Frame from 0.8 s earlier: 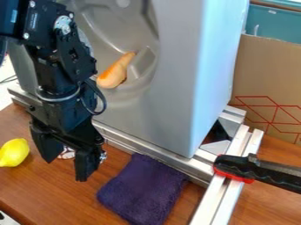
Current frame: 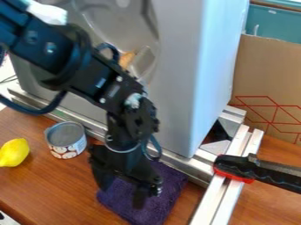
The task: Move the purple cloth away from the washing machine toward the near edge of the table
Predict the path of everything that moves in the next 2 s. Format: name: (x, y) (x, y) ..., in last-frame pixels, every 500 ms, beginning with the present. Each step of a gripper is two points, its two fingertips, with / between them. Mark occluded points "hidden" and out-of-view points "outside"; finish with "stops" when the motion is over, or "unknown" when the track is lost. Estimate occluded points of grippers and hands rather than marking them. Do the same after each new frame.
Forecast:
purple cloth: (143, 190) (143, 190) (142, 191) (122, 206) (97, 223)
black robot gripper: (104, 190)/(138, 208) (111, 193)/(143, 212) (118, 197)/(148, 217) (97, 212)/(127, 222) (68, 223)/(97, 223)

